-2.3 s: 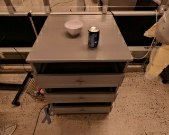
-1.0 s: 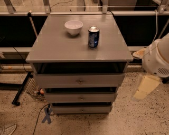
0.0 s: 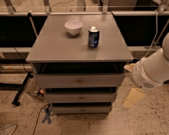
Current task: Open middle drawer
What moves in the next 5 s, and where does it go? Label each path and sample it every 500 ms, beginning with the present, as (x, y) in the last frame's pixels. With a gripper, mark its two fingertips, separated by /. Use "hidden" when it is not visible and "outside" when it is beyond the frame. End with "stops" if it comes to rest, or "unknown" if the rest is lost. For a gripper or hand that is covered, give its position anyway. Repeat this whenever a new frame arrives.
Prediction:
robot gripper: (124, 67)/(124, 108) (118, 73)/(115, 110) (111, 78)/(106, 112) (109, 80)/(103, 113) (107, 83)/(101, 114) (106, 88)/(99, 116) (105, 91)/(97, 117) (102, 92)/(95, 116) (100, 90)/(93, 113) (98, 89)/(91, 112) (97, 90)/(91, 112)

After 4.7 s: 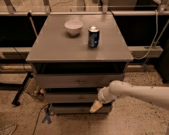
grey wooden drawer with knob: (81, 90) (81, 90) (81, 90) (81, 90) (81, 90) (81, 90) (81, 90) (81, 90) (81, 90) (81, 90) (81, 93)
robot gripper: (97, 89)/(91, 112) (97, 90)/(90, 112) (96, 91)/(90, 112) (96, 90)/(90, 111) (95, 88)/(90, 109) (95, 88)/(89, 108) (95, 88)/(89, 108) (94, 89)/(89, 104) (93, 90)/(90, 98) (93, 90)/(90, 98) (93, 94)/(91, 101)

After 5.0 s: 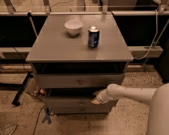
grey wooden drawer with knob: (81, 93) (81, 94) (81, 95) (80, 96) (80, 97) (80, 98) (80, 98) (80, 98) (80, 99) stops
robot gripper: (93, 94)/(91, 101) (93, 95)/(91, 102) (93, 96)/(91, 104) (94, 98)/(92, 105) (94, 99)/(92, 107) (94, 100)/(92, 108) (94, 101)/(92, 109) (94, 101)/(92, 109) (94, 102)/(92, 110) (94, 103)/(92, 111) (94, 104)/(92, 111)

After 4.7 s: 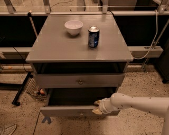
grey wooden drawer with knob: (80, 99) (80, 100) (80, 101) (80, 102) (80, 103) (80, 104) (80, 105) (80, 106) stops
robot gripper: (94, 103)/(92, 111) (94, 104)/(93, 112) (94, 105)/(93, 113) (94, 106)/(93, 114) (94, 108)/(93, 116) (95, 109)/(93, 118) (95, 111)/(93, 119) (95, 112)/(93, 120) (95, 113)/(93, 122) stops

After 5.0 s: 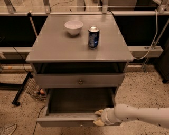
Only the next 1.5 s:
robot gripper: (95, 113)/(93, 122) (99, 110)/(93, 129) (103, 106)/(95, 133) (111, 103)/(105, 129)

